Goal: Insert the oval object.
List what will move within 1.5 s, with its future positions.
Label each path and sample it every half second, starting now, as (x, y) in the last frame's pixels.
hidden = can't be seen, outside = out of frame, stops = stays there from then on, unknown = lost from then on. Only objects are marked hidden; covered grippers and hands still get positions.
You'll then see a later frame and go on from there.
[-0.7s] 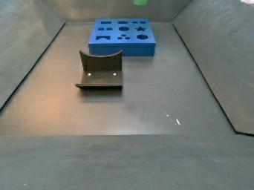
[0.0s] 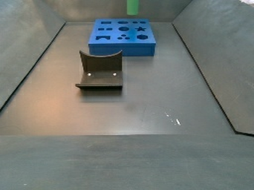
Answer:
green oval peg: (133, 7) (124, 10) stops

